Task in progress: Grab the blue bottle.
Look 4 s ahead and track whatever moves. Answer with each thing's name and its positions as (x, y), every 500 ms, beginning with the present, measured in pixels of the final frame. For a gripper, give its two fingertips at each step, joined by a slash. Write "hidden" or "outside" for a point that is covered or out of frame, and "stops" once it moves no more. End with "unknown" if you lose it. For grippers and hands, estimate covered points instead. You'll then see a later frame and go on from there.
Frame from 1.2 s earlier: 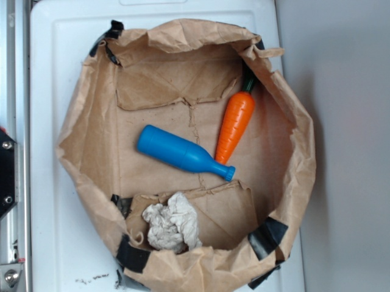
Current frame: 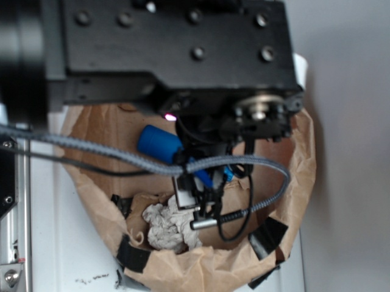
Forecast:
blue plastic bottle: (182, 153) (182, 153) (182, 153) (182, 153) (182, 153) (182, 153) (191, 148) (214, 137) (236, 127)
crumpled white paper: (172, 224) (172, 224) (172, 224) (172, 224) (172, 224) (172, 224) (174, 225) (177, 227) (181, 230)
black robot gripper: (199, 176)/(205, 125) (201, 173)/(207, 121) (203, 170)/(210, 118) (185, 161)/(192, 113) (165, 158)/(172, 115) (161, 168)/(172, 128) (173, 163)/(183, 127) (205, 152)/(210, 119) (236, 142)/(237, 111)

